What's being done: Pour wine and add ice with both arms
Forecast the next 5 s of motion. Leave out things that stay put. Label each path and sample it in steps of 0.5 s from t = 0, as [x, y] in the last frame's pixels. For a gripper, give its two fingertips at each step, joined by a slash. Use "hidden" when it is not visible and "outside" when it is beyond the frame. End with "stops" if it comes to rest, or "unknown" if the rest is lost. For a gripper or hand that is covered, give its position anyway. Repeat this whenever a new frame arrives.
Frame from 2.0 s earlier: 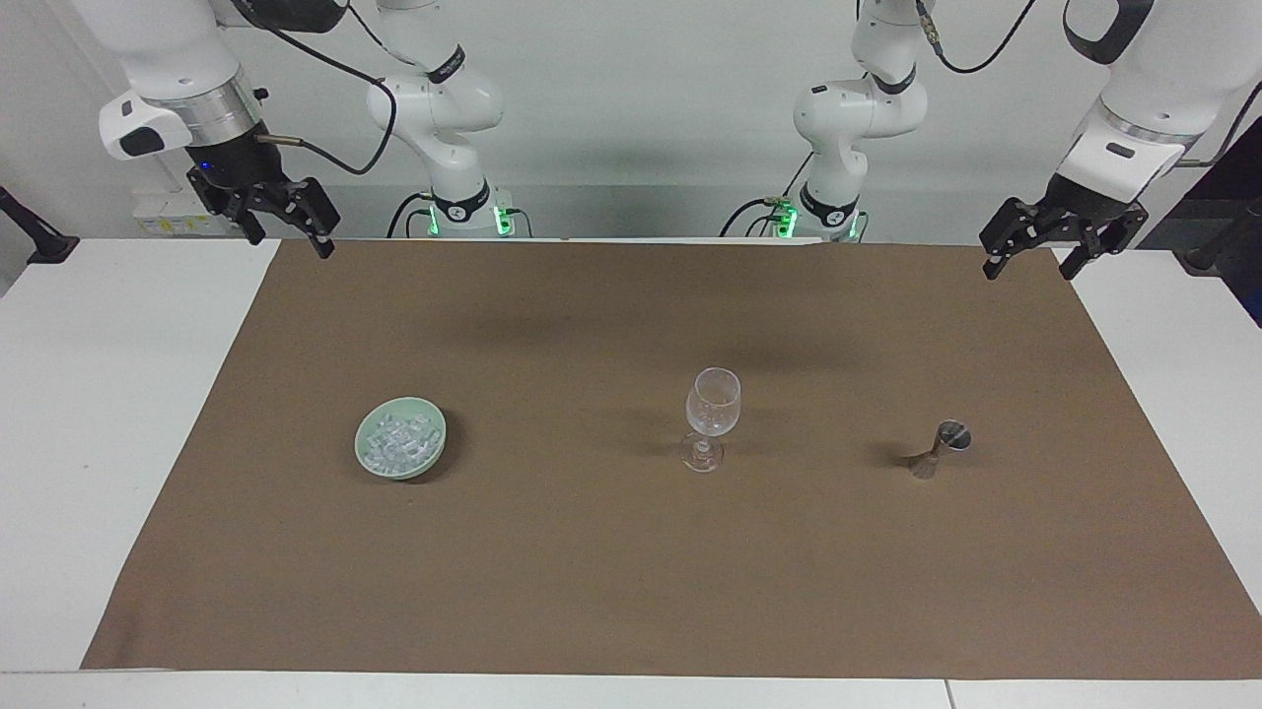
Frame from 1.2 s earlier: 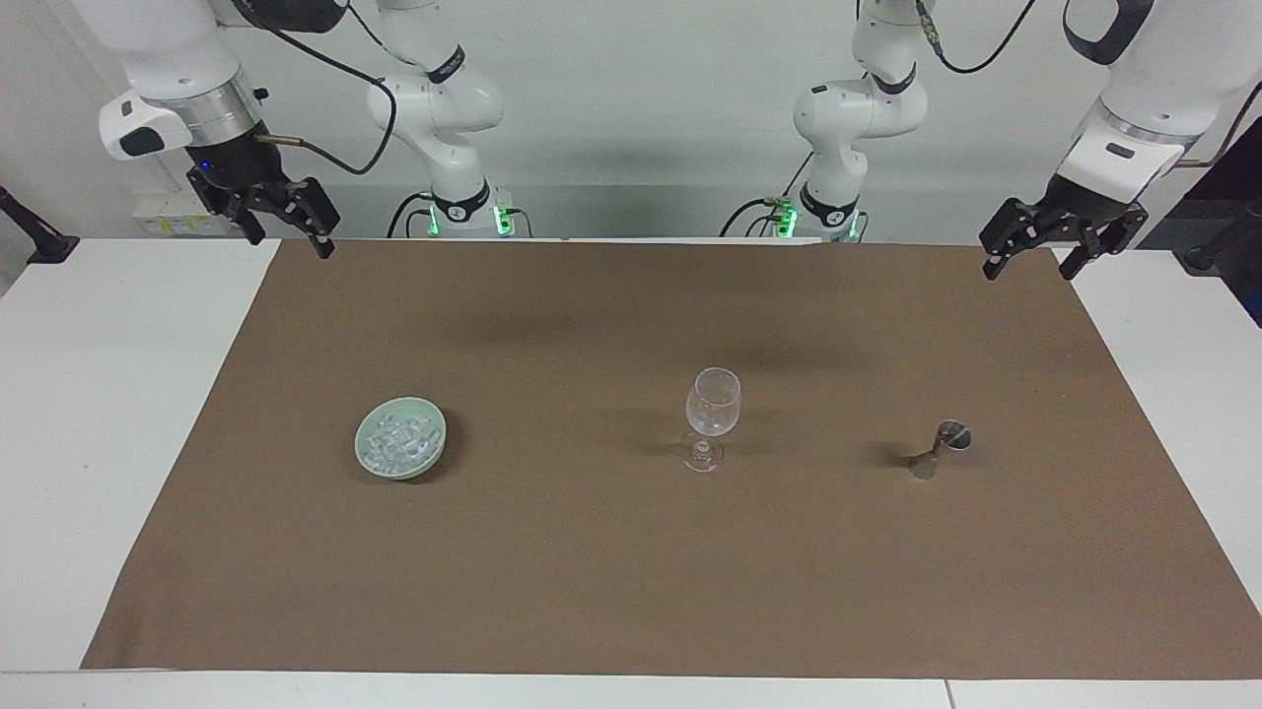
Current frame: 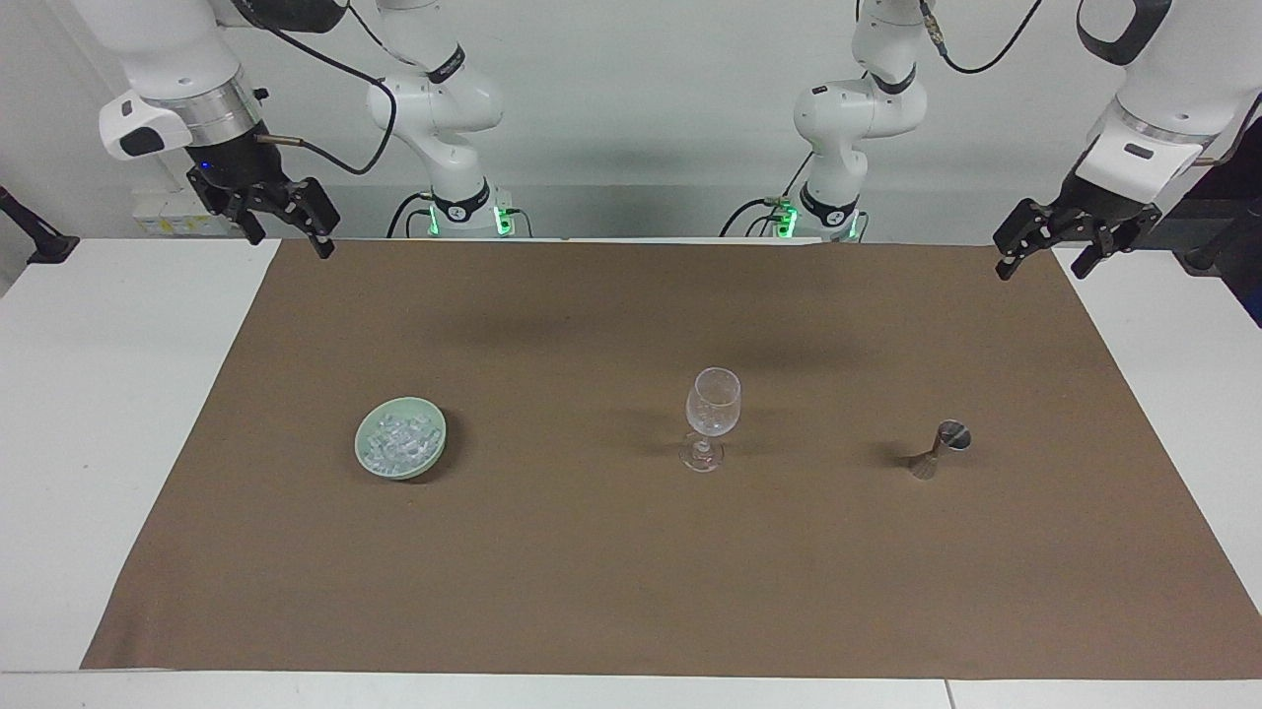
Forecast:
robot's left gripper: [1005, 274]/[1075, 272] [1005, 274]/[1075, 272] [1005, 274]/[1075, 273] [1026, 273]/[1100, 280] [1048, 296]/[1115, 329] [1049, 347]/[1099, 398] [1031, 374]/[1074, 430] [1006, 396]/[1039, 451] [973, 406]/[999, 461] [948, 419]/[972, 472] [949, 427]/[973, 473]

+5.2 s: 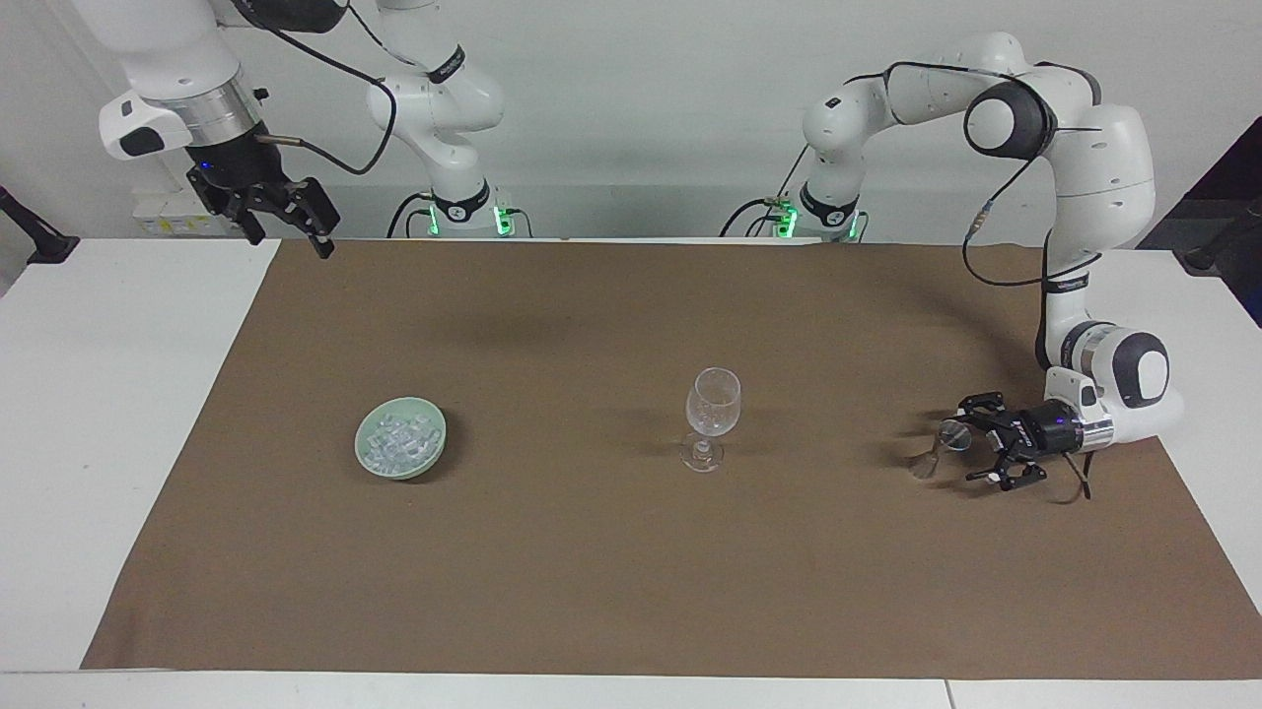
metal jigger: [939, 449] [939, 449] [939, 449] [939, 449] [939, 448] [940, 447] [952, 443] [978, 427] [963, 409] [907, 387] [836, 387]
robot's left gripper: [945, 427]/[970, 476] [936, 431]/[960, 477] [930, 436]/[950, 475] [925, 435]/[943, 471] [924, 439]/[937, 467] [926, 446]/[933, 460] [936, 446]/[943, 460] [963, 427]/[972, 441] [951, 409]/[958, 422] [891, 389]/[897, 403] [821, 392]/[826, 405]

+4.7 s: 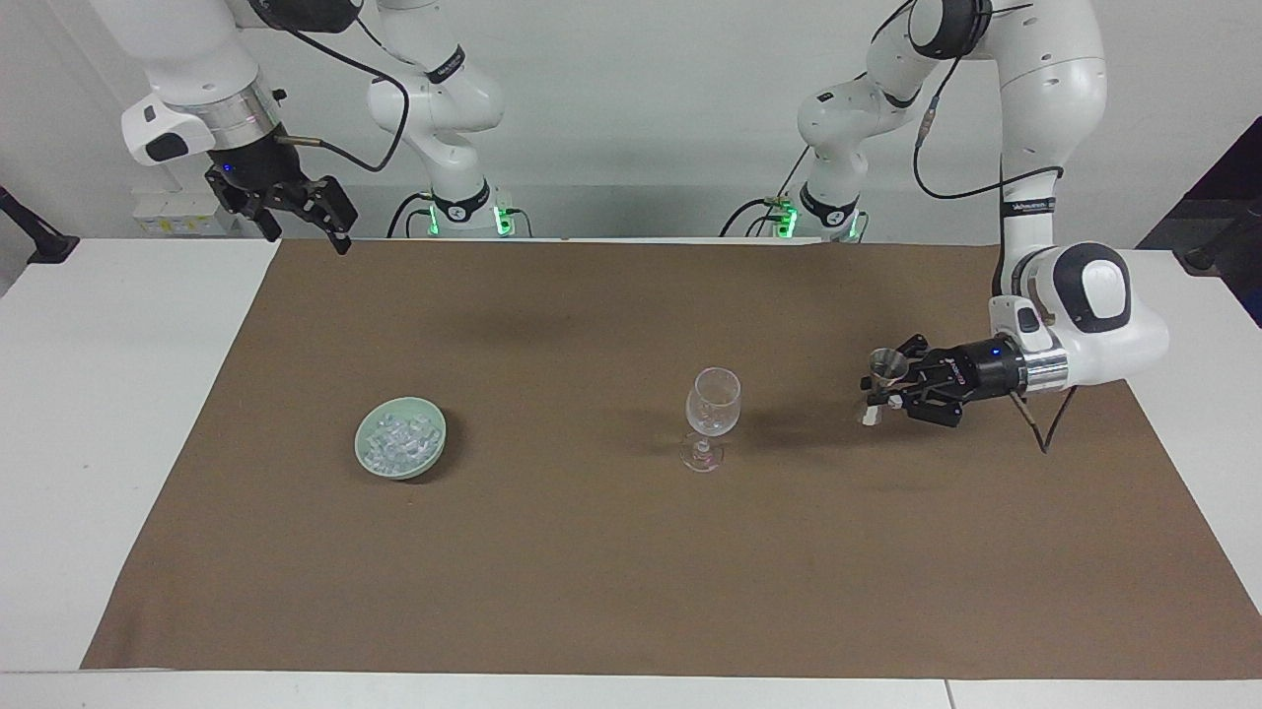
metal jigger: [881, 384] [815, 388] [787, 378] [785, 376] [790, 376] [798, 378] [799, 375] [789, 374] [778, 376] stops
robot's left gripper: [866, 387]/[872, 401] [800, 392]/[805, 405] [773, 384]/[777, 397] [770, 383]/[775, 396] [775, 384]/[780, 397] [783, 386]/[788, 398] [789, 383]/[794, 396] [778, 385]/[783, 397] [767, 384]/[772, 396] stops

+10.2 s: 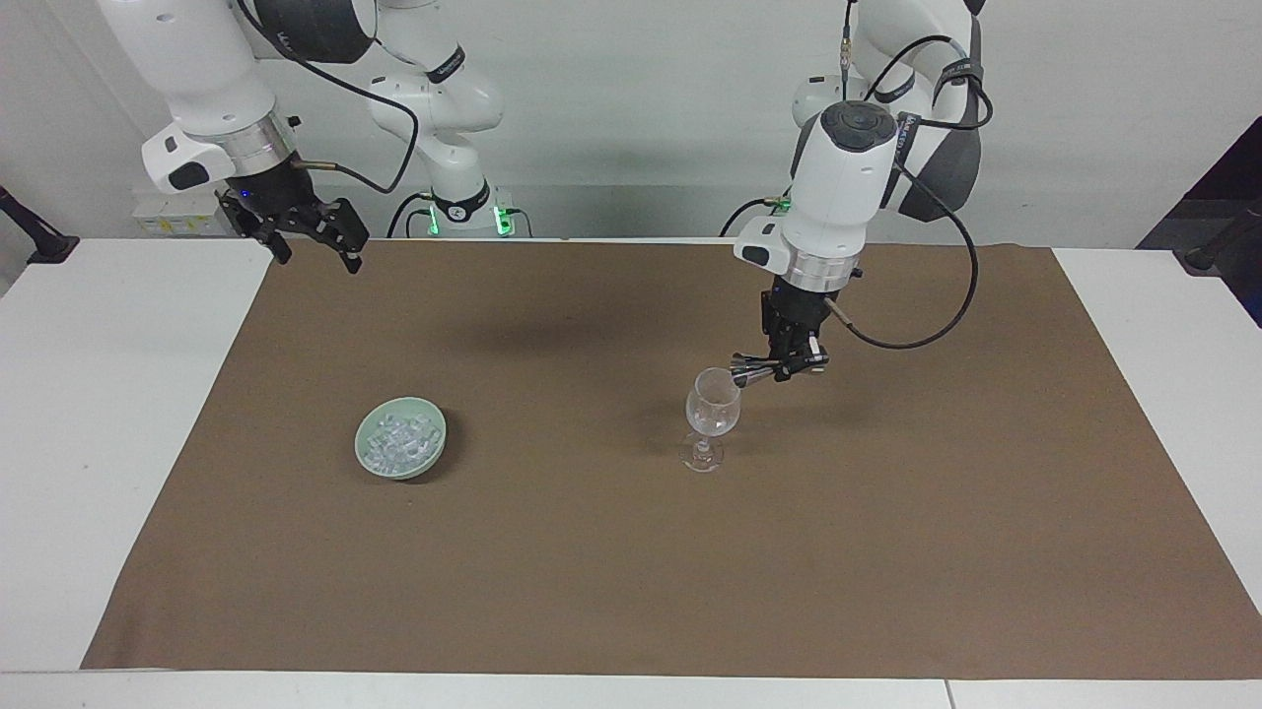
metal jigger: [775, 366] [765, 360] [775, 366] [763, 368] [759, 364] [770, 366] [821, 370] [917, 385] [978, 395] [982, 401] [993, 399]
robot's left gripper: [773, 368]/[780, 379] [766, 362]/[773, 372] [775, 366]/[782, 377] [765, 367]/[772, 378] [762, 364]/[768, 375] [765, 366]/[771, 377] [819, 367]/[828, 378] [925, 384]/[933, 398] [967, 397]/[973, 410] stops
robot's right gripper: [289, 259]/[354, 268] [289, 259]/[354, 268] [289, 259]/[354, 268] [289, 259]/[354, 268] [289, 259]/[354, 268] [289, 259]/[353, 268] [289, 259]/[353, 268] [296, 278]/[360, 286] [308, 342]/[374, 340] [326, 378]/[392, 367] [355, 397]/[417, 377]

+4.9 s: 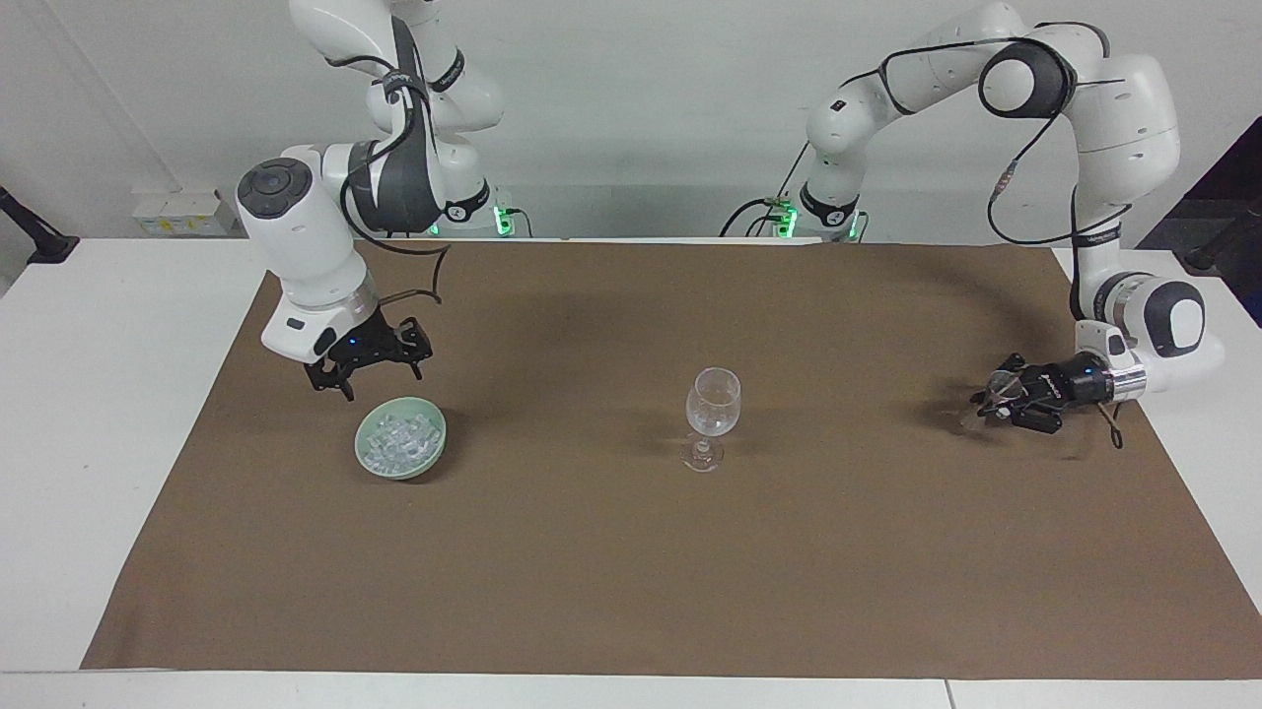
clear ice cube: [398, 431] [398, 431] [398, 431] [398, 431] [398, 431] [398, 433] [393, 431] [388, 401] [401, 353] [485, 325] [601, 332]
robot's left gripper: [974, 402]/[980, 413] [964, 411]/[970, 422] [964, 411]/[970, 422] [964, 412]/[971, 423] [963, 406]/[976, 430] [997, 399]/[1013, 424] [1060, 366]/[1080, 393] [1034, 358]/[1062, 389] [998, 353]/[1045, 375] [996, 325]/[1061, 331] [991, 299]/[1062, 301]
robot's right gripper: [354, 394]/[416, 375] [365, 421]/[422, 396] [374, 442]/[420, 421] [381, 445]/[417, 429] [388, 443]/[413, 432] [393, 442]/[408, 435] [388, 439]/[404, 434] [379, 412]/[397, 408] [389, 350]/[408, 346] [486, 325]/[505, 321] [602, 334]/[620, 330]

